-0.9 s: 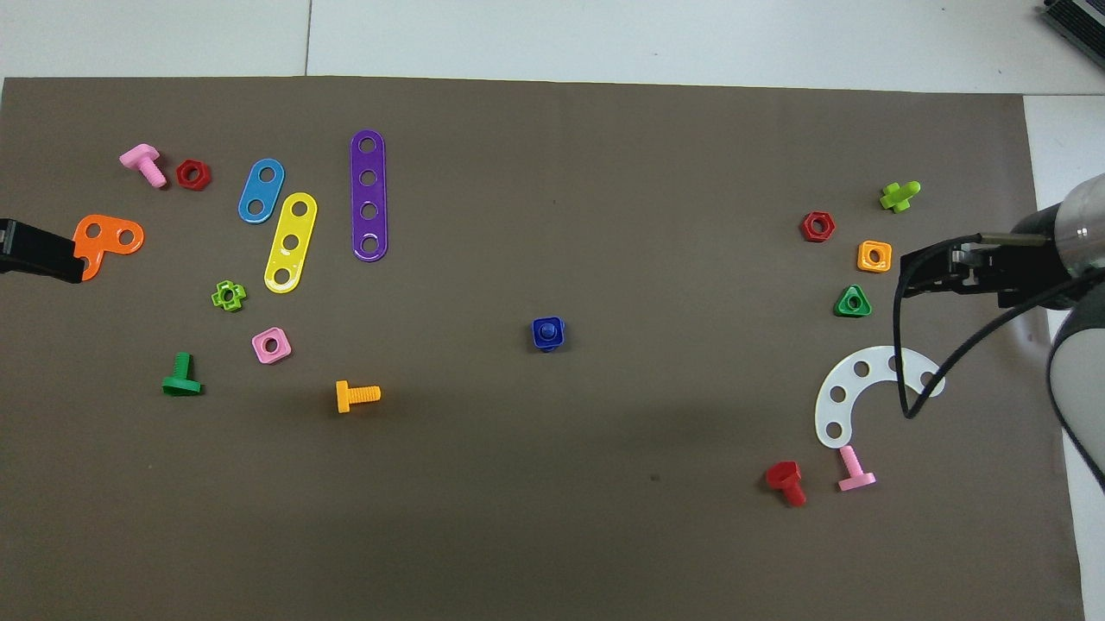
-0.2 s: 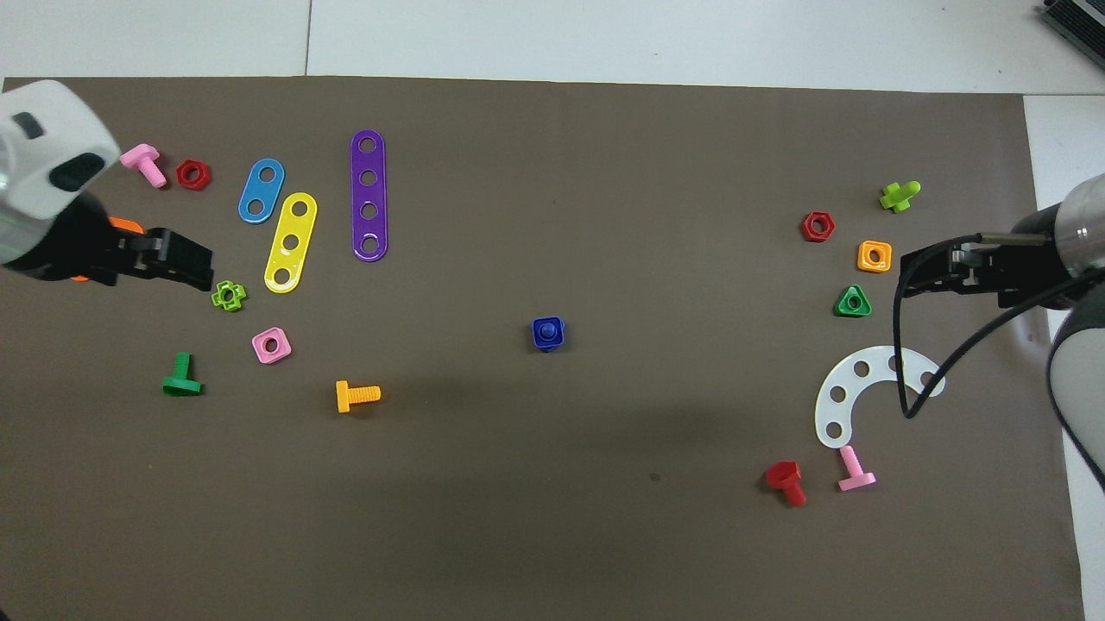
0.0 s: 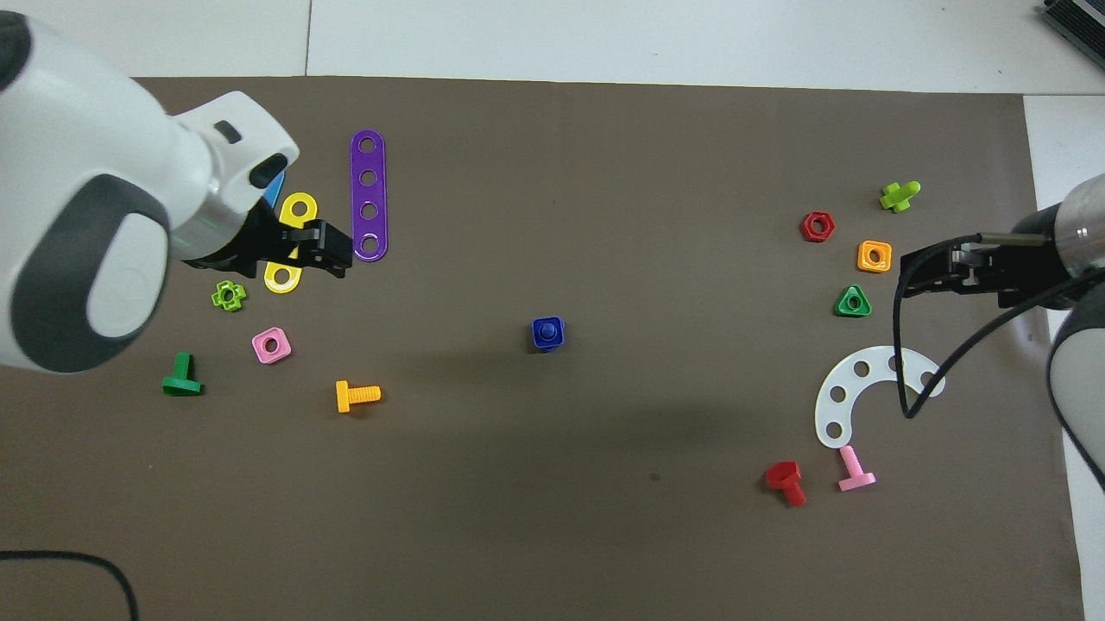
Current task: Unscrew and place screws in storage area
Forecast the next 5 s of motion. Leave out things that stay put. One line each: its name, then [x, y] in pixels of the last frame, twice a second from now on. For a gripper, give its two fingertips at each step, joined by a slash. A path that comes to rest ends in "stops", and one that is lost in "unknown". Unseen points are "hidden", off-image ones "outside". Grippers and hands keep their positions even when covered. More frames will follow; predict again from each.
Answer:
blue square nut: [547, 331] [547, 331] [547, 331] hidden hidden hidden [435, 260] [367, 284] [350, 319] [349, 327] [349, 328]
robot's left gripper: [333, 265]/[251, 266] [502, 254]/[434, 269] [575, 294]/[515, 304] [578, 324]/[523, 329] [566, 326]/[528, 327] [561, 319]/[530, 320] [473, 258]/[441, 264] [381, 273]/[351, 275] [363, 323]/[333, 322] [370, 315]/[312, 314] [293, 281]/[225, 282]
robot's right gripper: [999, 297]/[906, 287] [999, 297]/[906, 287] [999, 297]/[906, 287] [999, 297]/[906, 288] [999, 297]/[906, 288] [999, 297]/[906, 288] [1002, 297]/[909, 287] [987, 290]/[899, 282] [838, 277]/[761, 268] [677, 279]/[612, 267] [603, 296]/[544, 287]

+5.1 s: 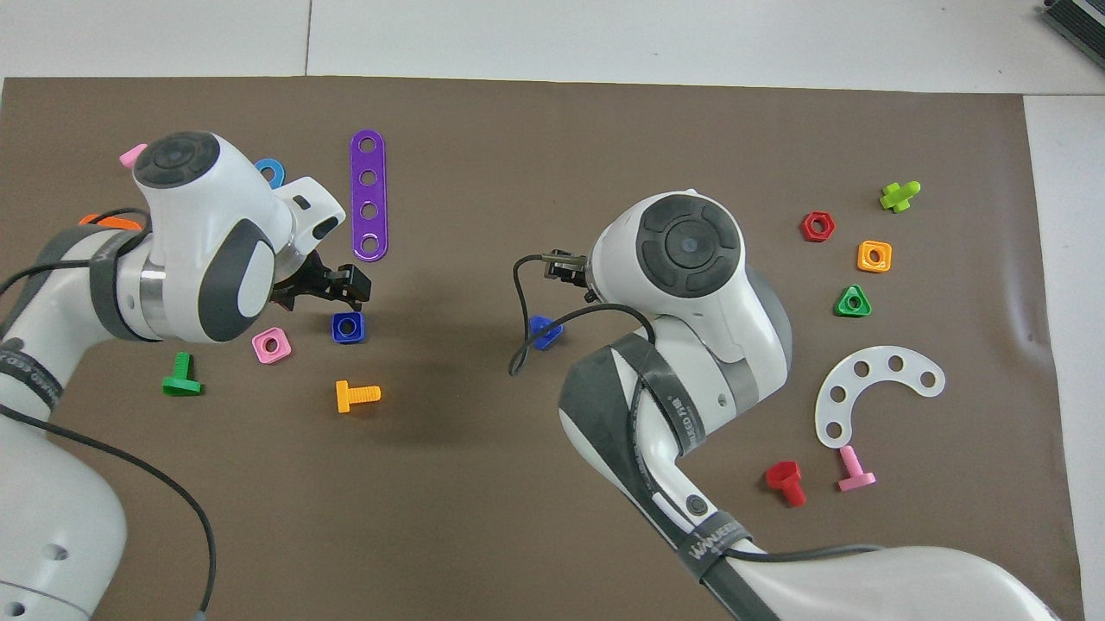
blue screw: [546, 333] hidden hidden hidden hidden [701, 286] [741, 282] [769, 285] [778, 289] stops
robot's left gripper: [273, 282]/[204, 282] [148, 310]/[64, 305] [43, 348]/outside [66, 314]/outside [71, 283]/outside stops
robot's right gripper: [599, 297]/[541, 289] [573, 310]/[524, 307] [562, 326]/[524, 325] [557, 325]/[527, 324] [552, 324]/[540, 323] [669, 288]/[657, 285] [758, 270]/[746, 267] [784, 279]/[772, 275] [805, 282]/[779, 275] [888, 239]/[816, 223] [1005, 243]/[914, 222]

